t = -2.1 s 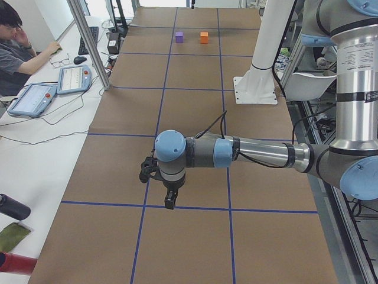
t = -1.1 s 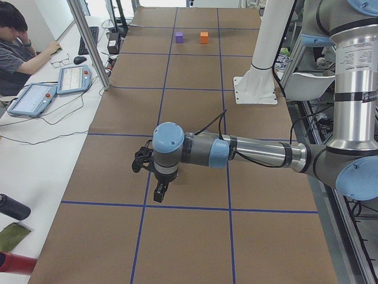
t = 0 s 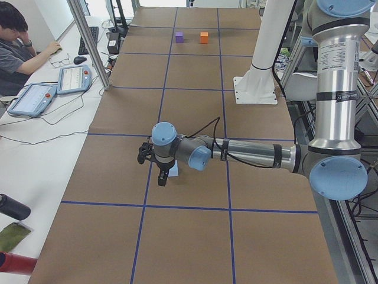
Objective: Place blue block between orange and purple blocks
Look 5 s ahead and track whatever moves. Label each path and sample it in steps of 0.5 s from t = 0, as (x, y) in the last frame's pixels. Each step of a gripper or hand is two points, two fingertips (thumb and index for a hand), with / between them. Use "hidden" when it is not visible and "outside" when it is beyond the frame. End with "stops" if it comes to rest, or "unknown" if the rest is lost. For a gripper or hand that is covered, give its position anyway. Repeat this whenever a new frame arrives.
light blue block: (171, 169) (171, 169) (171, 169) (171, 169) (169, 157) (168, 144) (174, 118) (181, 92) (187, 83) stops
robot's left gripper: (164, 184)/(169, 166) (170, 176)/(171, 159) (173, 172)/(174, 157) (172, 176)/(174, 161) (171, 175)/(173, 164) (167, 150)/(169, 142) (170, 107)/(171, 100) (180, 88)/(181, 83) (186, 88)/(187, 83) (182, 84)/(184, 76) (166, 84)/(169, 74)

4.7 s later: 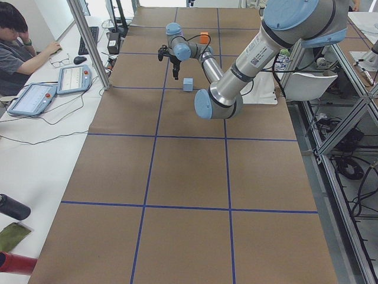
light blue block: (188, 85) (188, 85) (188, 85) (188, 85) (188, 85) (188, 85) (188, 85) (187, 79) (186, 70) (186, 58) (187, 43)
hand on the left: (18, 37)/(19, 30) (14, 35)/(15, 27) (11, 34)/(13, 26) stops
robot's left gripper: (178, 81)/(179, 72) (161, 91)/(165, 80) (148, 124)/(155, 111) (154, 169)/(161, 152) (173, 199)/(176, 178) (175, 201)/(179, 180) (175, 200)/(179, 179) (175, 200)/(179, 180) (175, 201)/(179, 180) (176, 201)/(180, 180) (178, 197)/(182, 176)
robot's right gripper: (191, 6)/(189, 3) (187, 8)/(184, 5) (184, 22)/(182, 20) (185, 39)/(182, 34) (190, 63)/(188, 55) (187, 81)/(186, 73) (188, 86)/(186, 78) (189, 91)/(188, 83) (187, 83)/(186, 77) (184, 61)/(183, 56) (184, 39)/(182, 34)

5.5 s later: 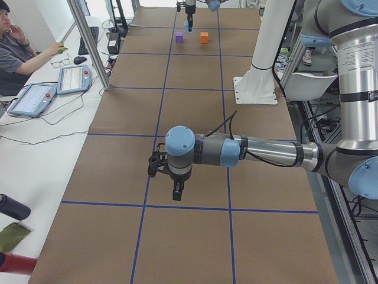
light blue block: (188, 27) (189, 32) (190, 36) stops
robot's right gripper: (190, 31)/(189, 28) (190, 34)/(190, 31) (190, 39)/(190, 36) (191, 41)/(191, 36) (190, 28)/(189, 23) (193, 8)/(191, 3) (197, 5)/(195, 0) stops

